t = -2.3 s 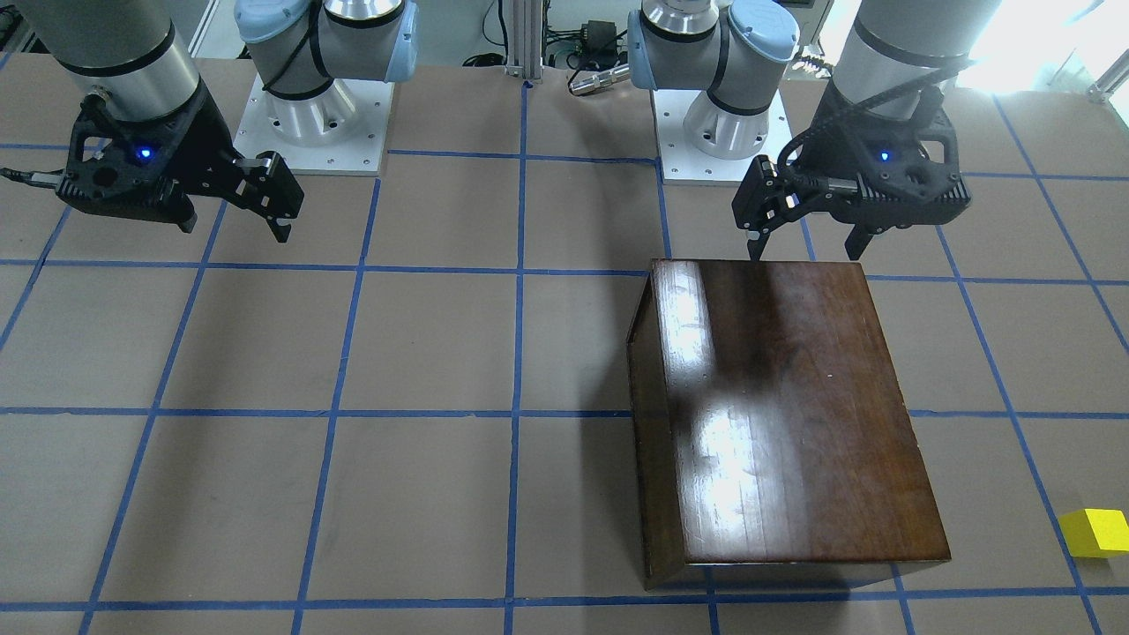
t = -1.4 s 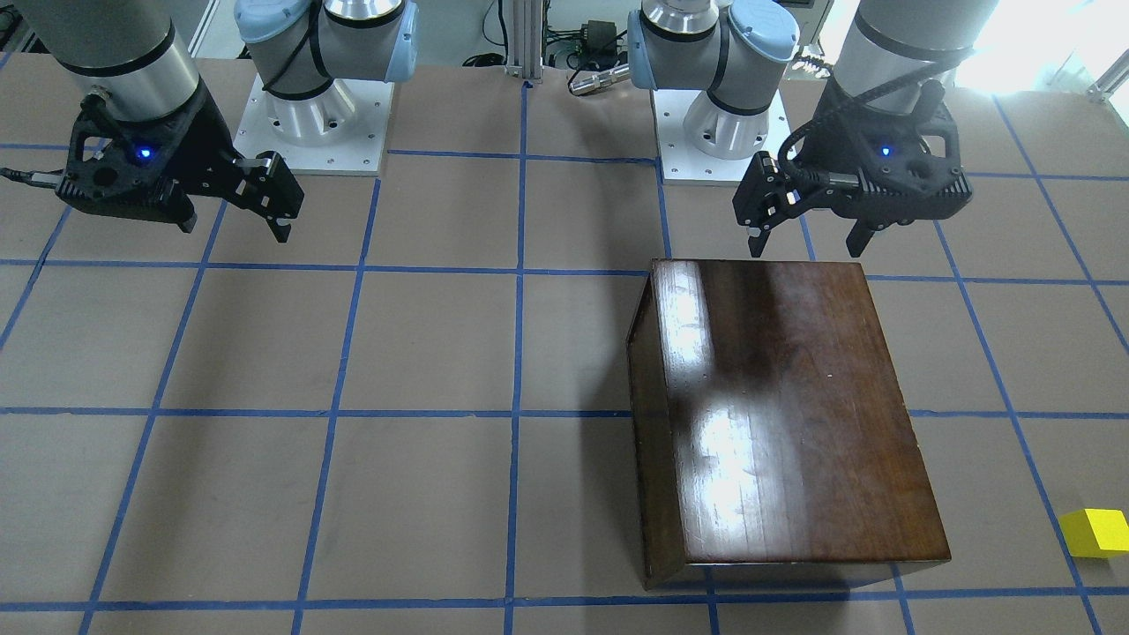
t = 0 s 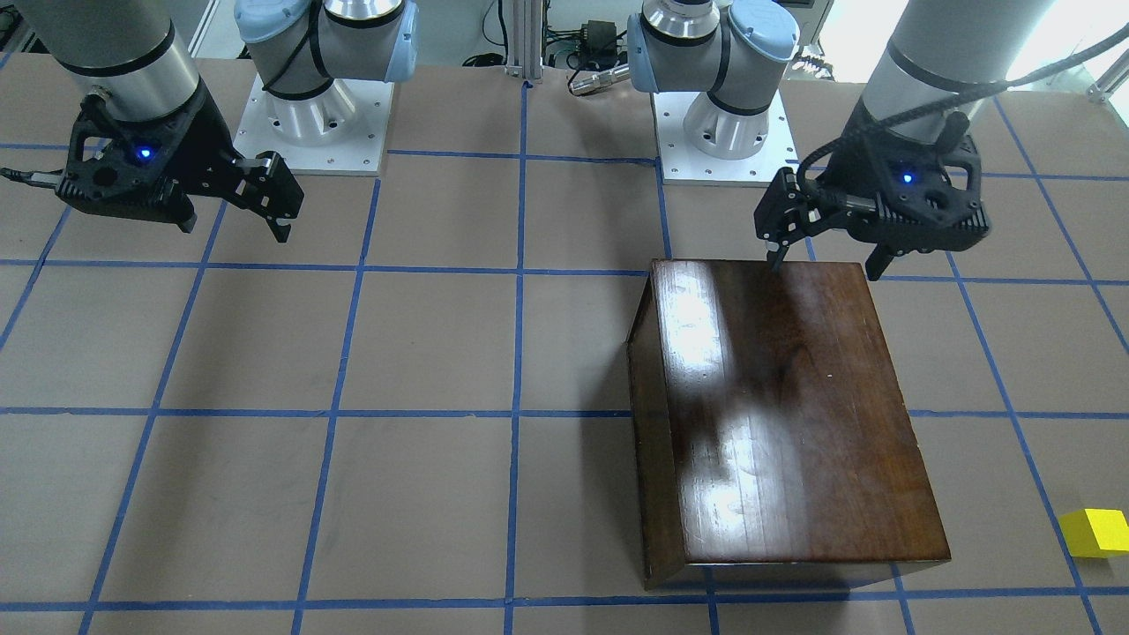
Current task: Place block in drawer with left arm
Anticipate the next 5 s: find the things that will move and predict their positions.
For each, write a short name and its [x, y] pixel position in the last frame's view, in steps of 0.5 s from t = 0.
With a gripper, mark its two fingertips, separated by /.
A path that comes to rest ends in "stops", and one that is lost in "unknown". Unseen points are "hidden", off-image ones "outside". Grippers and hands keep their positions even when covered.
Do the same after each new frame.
robot's left gripper: [864, 276]/[774, 268] [923, 303]/[836, 296] [988, 332]/[904, 323] [1012, 375]/[936, 362] [998, 406]/[931, 391] [967, 417]/[908, 402] [946, 420]/[891, 406] [939, 427]/[885, 415] [940, 435]/[887, 422] [950, 441]/[895, 428] [965, 441]/[910, 429]

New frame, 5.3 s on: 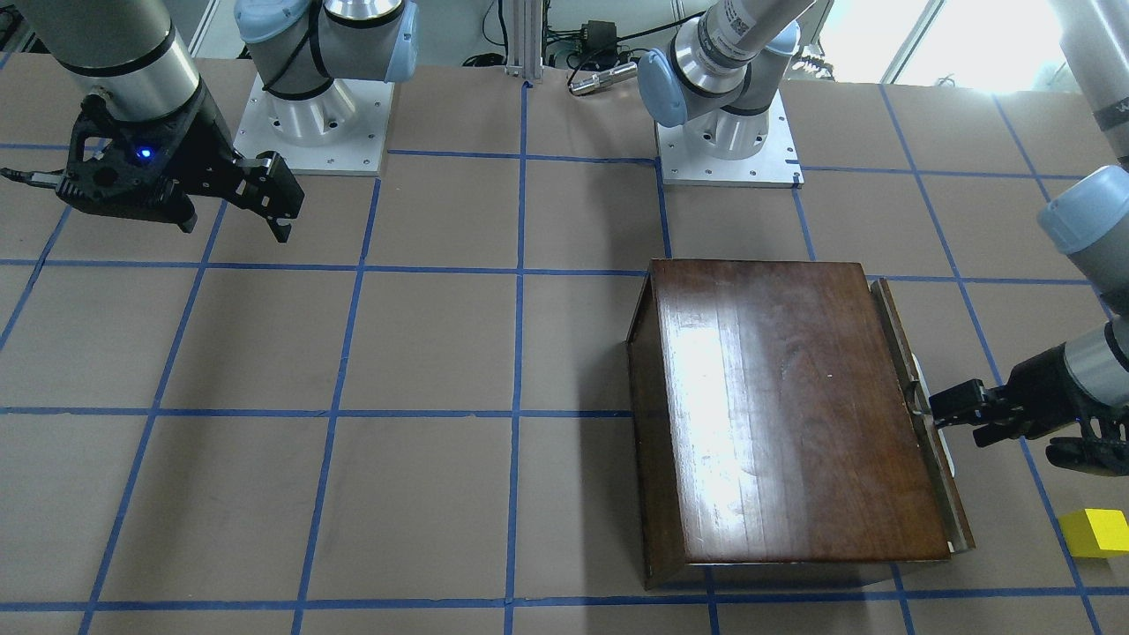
wooden drawer with metal handle: [914, 416] [921, 416] [928, 416] [932, 416] [938, 416] [948, 416] [953, 416] stops
robot's left gripper: [972, 439]/[918, 428] [984, 435]/[930, 425] [993, 433]/[940, 423] [1000, 432]/[947, 422] [1014, 429]/[959, 419] [1025, 425]/[969, 415] [1032, 423]/[974, 413] [1045, 422]/[986, 412] [1046, 422]/[987, 411] [1059, 422]/[999, 413] [1084, 424]/[1020, 417]

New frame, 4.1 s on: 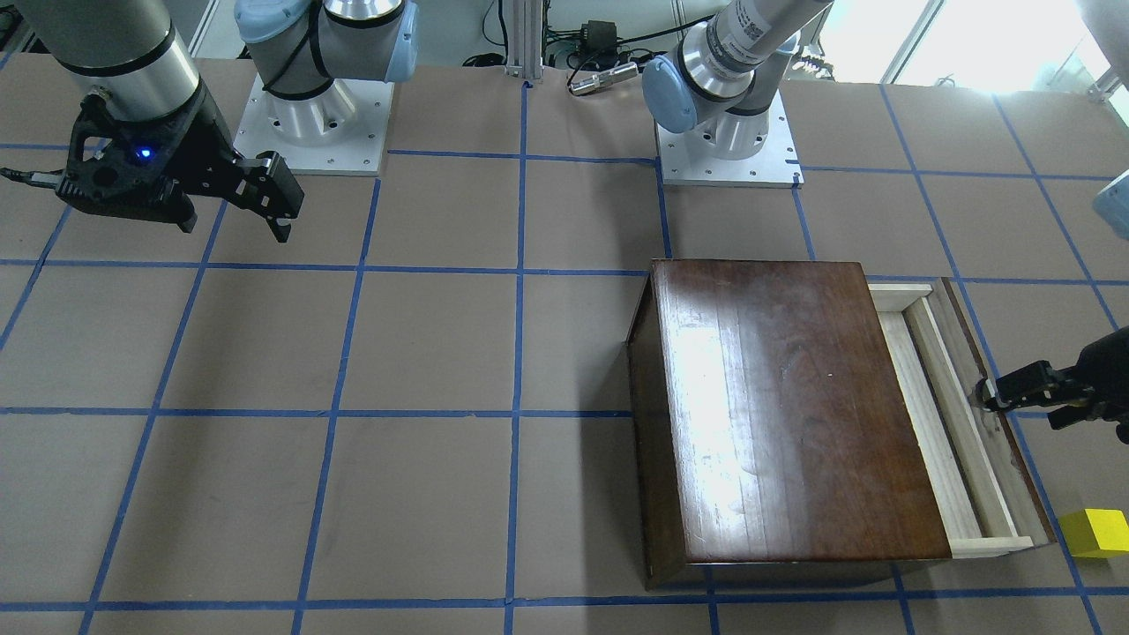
yellow block: [1095, 533] [1095, 533] [1095, 533] [1095, 533] [1095, 533] [1095, 533] [1095, 533] [1095, 533] [1100, 526] [1107, 513] [1115, 501]
robot's left gripper: [1047, 422]/[988, 411] [1062, 422]/[1001, 413] [1101, 428]/[1038, 422] outside/[1071, 469] outside/[1092, 522] outside/[1085, 538] outside/[1070, 541] [1126, 552]/[1064, 539] [1119, 548]/[1070, 538] [1121, 544]/[1082, 537] outside/[1095, 509]

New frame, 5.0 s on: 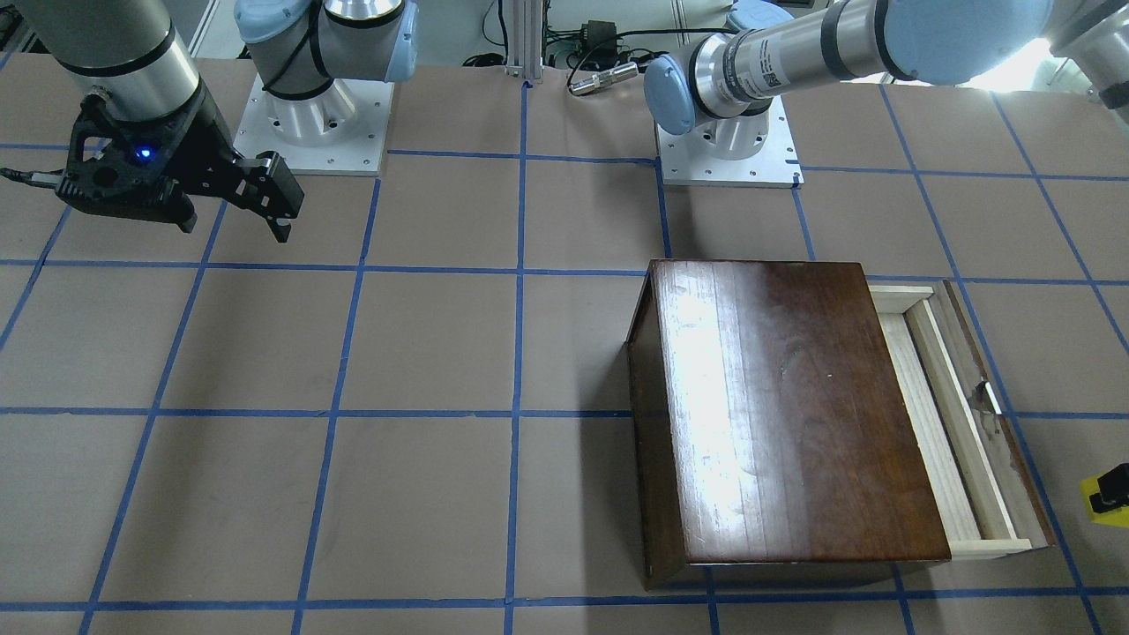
yellow block: [1115, 501] [1085, 455] [1056, 410] [1026, 371] [994, 377] [961, 384] [938, 392] [937, 405] stops
robot's left gripper: outside/[1095, 509] [1127, 458]/[1088, 454] [1093, 405]/[1055, 406] [1040, 379]/[1001, 383] [976, 379]/[936, 384] [951, 394]/[910, 394] [947, 403]/[906, 401] [942, 414]/[902, 412] [940, 419]/[900, 418] [964, 413]/[902, 411] [982, 386]/[909, 384]

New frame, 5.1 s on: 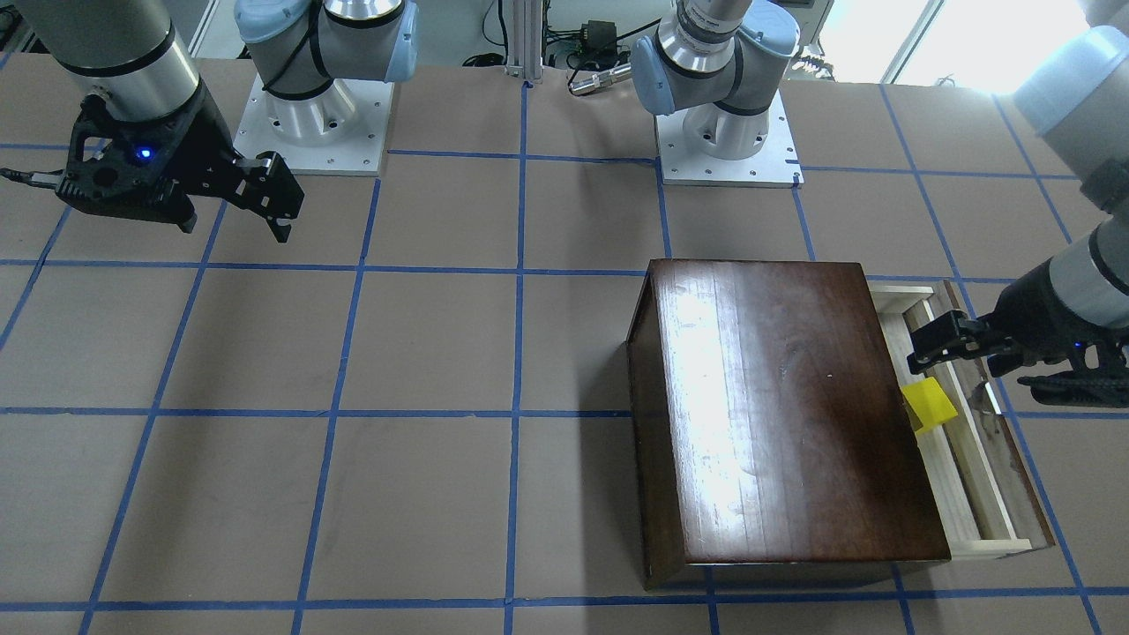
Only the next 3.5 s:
robot's left gripper: [984, 373]/[910, 370] [983, 311]/[905, 307] [980, 252]/[900, 247] [927, 236]/[845, 234] [844, 228]/[758, 222] [831, 238]/[745, 234] [831, 253]/[746, 251] [832, 255]/[746, 253]

